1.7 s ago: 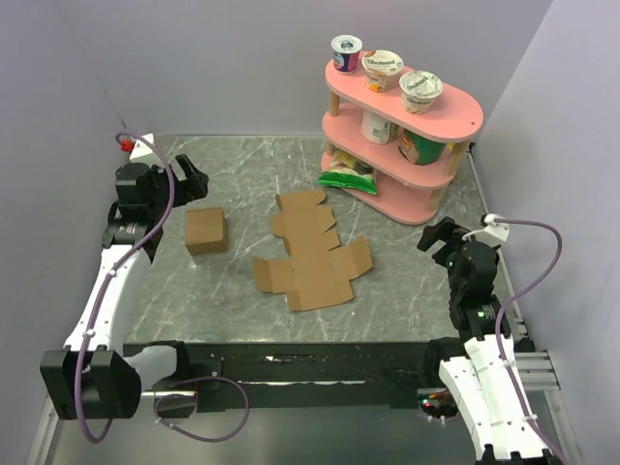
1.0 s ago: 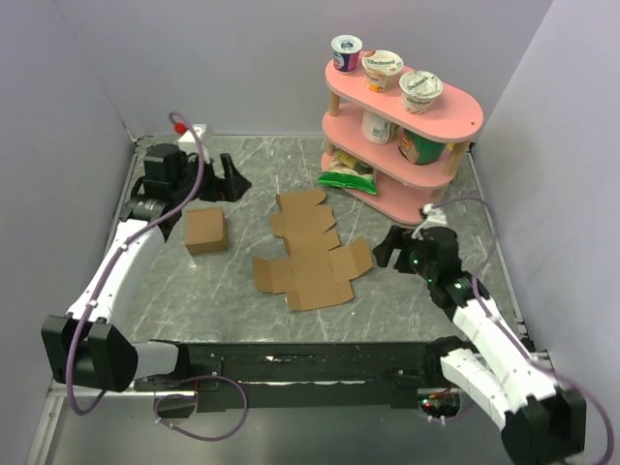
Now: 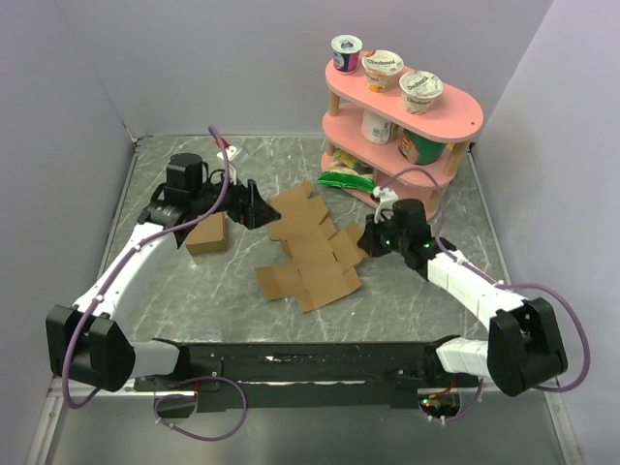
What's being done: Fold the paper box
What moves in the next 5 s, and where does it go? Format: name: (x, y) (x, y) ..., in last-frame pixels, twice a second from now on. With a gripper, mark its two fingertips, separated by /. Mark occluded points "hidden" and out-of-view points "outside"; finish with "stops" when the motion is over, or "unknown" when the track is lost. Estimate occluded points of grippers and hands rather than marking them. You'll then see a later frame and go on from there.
brown cardboard box blank: (310, 250) (307, 241) (304, 232) (306, 242) (302, 257) (293, 261) (286, 264) (281, 265) (281, 266) (298, 264) (316, 258)
robot's left gripper: (263, 202)/(280, 215) (282, 167)/(293, 188) (325, 162)/(333, 195) (337, 190)/(344, 217) (341, 218)/(341, 218) (292, 179)/(292, 179) (285, 212)/(285, 212) (278, 214)/(278, 214) (273, 211)/(273, 211) (255, 215)/(272, 213) (245, 253)/(268, 249)
robot's right gripper: (358, 243)/(358, 243) (352, 194)/(352, 194) (352, 206)/(352, 206) (348, 217)/(348, 217) (346, 223)/(356, 202) (382, 209)/(410, 192) (360, 221)/(381, 207) (330, 235)/(342, 220) (310, 244)/(314, 239) (327, 229)/(327, 229) (351, 230)/(351, 230)

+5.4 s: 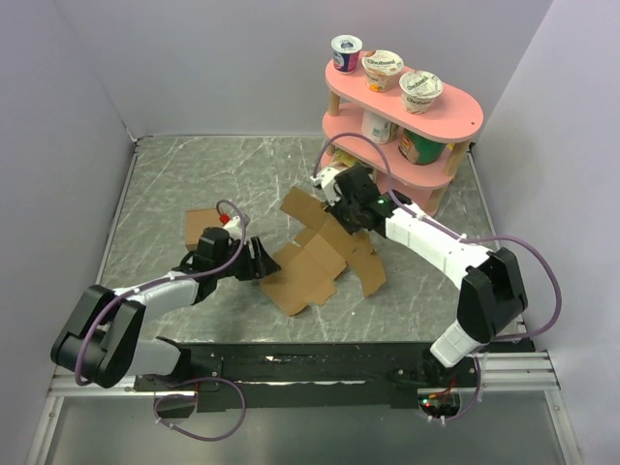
brown cardboard box blank: (323, 255) (321, 268) (320, 274) (319, 278) stops
robot's left gripper: (265, 269)/(279, 268) (286, 282)/(296, 282) (274, 272)/(294, 273) (285, 258)/(301, 261) (294, 253)/(305, 256) (307, 253)/(311, 254) (303, 257)/(314, 261) (281, 239)/(292, 242) (286, 207)/(297, 208) (300, 231)/(309, 232) (304, 234)/(314, 235)
robot's right gripper: (346, 222)/(346, 222) (332, 231)/(332, 231) (331, 242)/(331, 242) stops

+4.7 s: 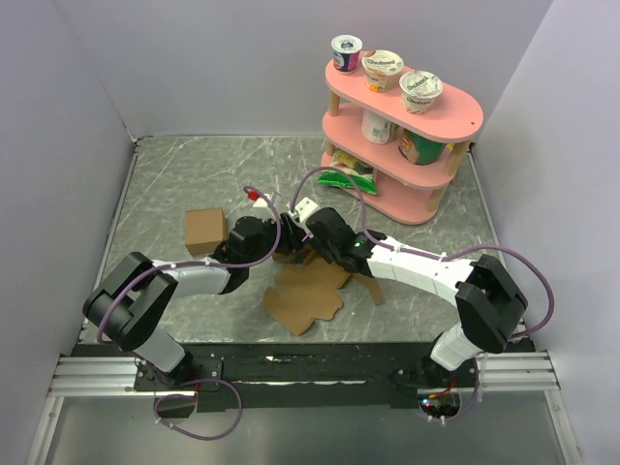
brown cardboard box blank: (318, 281) (318, 281) (318, 282) (315, 287) (317, 294) (319, 299) (319, 300) (319, 301) (316, 299) (319, 296) (327, 297)
robot's left gripper: (303, 233)/(312, 234) (293, 229)/(304, 230) (265, 218)/(276, 217) (276, 230)/(284, 230) (284, 255)/(291, 255) (293, 260)/(299, 263) (300, 262)/(307, 268) stops
robot's right gripper: (327, 245)/(327, 245) (327, 244)/(327, 244) (329, 241)/(329, 241) (329, 242)/(329, 242) (327, 249)/(333, 242) (328, 248)/(333, 243) (329, 249)/(334, 243) (329, 250)/(334, 245) (328, 252)/(335, 244) (327, 269)/(343, 251) (327, 281)/(351, 257)

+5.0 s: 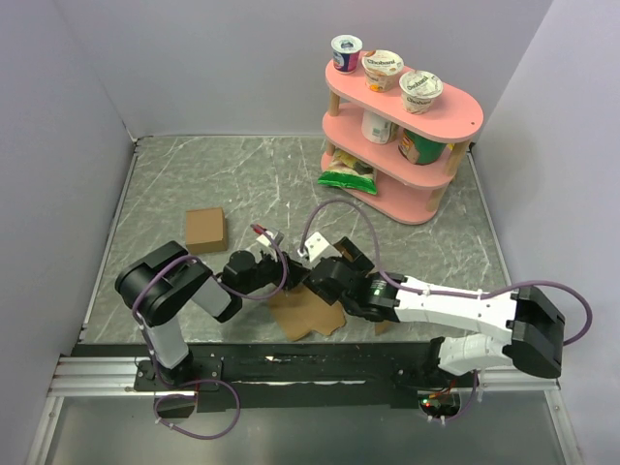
brown cardboard box blank: (327, 297) (341, 282) (345, 279) (346, 279) (346, 279) (345, 281) (328, 289) (314, 295) stops
robot's left gripper: (302, 265)/(310, 270) (301, 271)/(309, 275) (281, 275)/(290, 275) (287, 242)/(310, 248) (311, 219)/(328, 228) (332, 225)/(337, 228) (308, 244)/(310, 245) (284, 239)/(287, 240) (271, 187)/(296, 198) (281, 236)/(302, 242) (296, 242)/(298, 243)
robot's right gripper: (328, 280)/(352, 257) (350, 270)/(379, 256) (362, 245)/(393, 247) (378, 236)/(406, 244) (375, 244)/(403, 249) (374, 249)/(401, 253) (357, 239)/(374, 255) (340, 217)/(348, 242) (344, 223)/(357, 247) (352, 230)/(368, 251) (354, 233)/(371, 252)

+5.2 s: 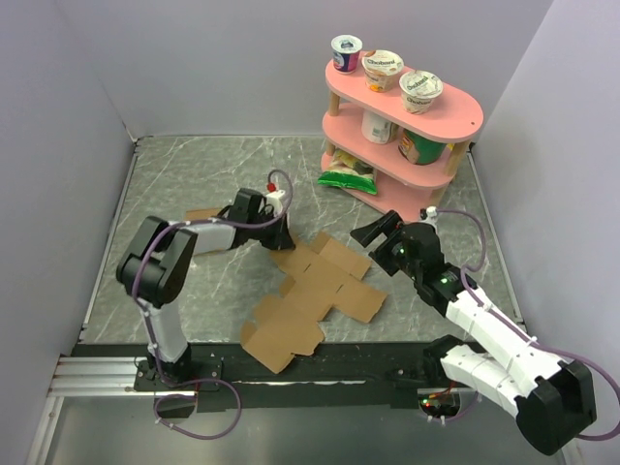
brown cardboard box blank: (312, 299) (323, 273) (319, 286) (313, 294) (312, 294) (316, 289) (320, 285) (318, 283) (324, 262) stops
robot's left gripper: (294, 246)/(294, 246) (296, 228)/(296, 228) (290, 239)/(290, 239) (291, 255)/(291, 256) (291, 220)/(292, 221) (294, 226)/(294, 226) (297, 243)/(298, 243) (295, 240)/(295, 240) (300, 219)/(300, 219) (298, 223)/(298, 223) (298, 226)/(298, 226)
robot's right gripper: (353, 232)/(370, 252) (340, 211)/(354, 235) (347, 207)/(354, 235) (345, 219)/(352, 248) (341, 218)/(363, 234) (366, 208)/(384, 226) (356, 208)/(360, 237) (350, 220)/(353, 250) (354, 210)/(355, 241) (353, 199)/(351, 230) (351, 197)/(349, 227)

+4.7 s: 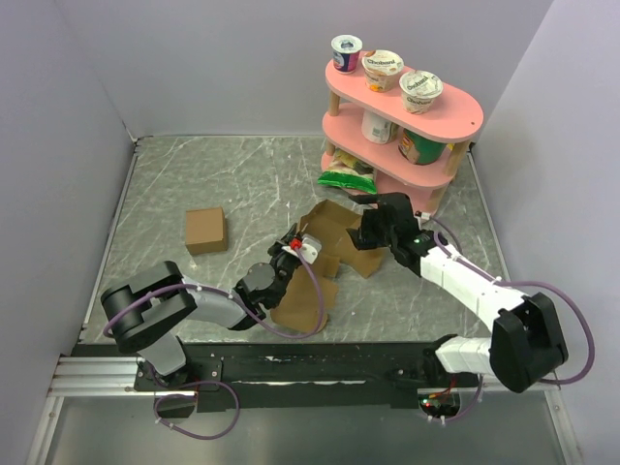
brown cardboard box blank: (325, 263) (322, 265) (320, 269) (331, 272) (338, 274) (345, 273) (355, 272) stops
robot's left gripper: (297, 224)/(297, 224) (298, 227)/(298, 227) (296, 230)/(298, 231) (284, 229)/(303, 241) (266, 217)/(299, 232) (278, 243)/(305, 255) (297, 266)/(316, 273) (320, 271)/(330, 273) (329, 264)/(337, 265) (316, 267)/(326, 268) (324, 265)/(331, 266)
robot's right gripper: (352, 198)/(350, 228) (348, 201)/(347, 229) (342, 215)/(343, 231) (341, 222)/(341, 228) (340, 223)/(340, 223) (347, 229)/(347, 229) stops

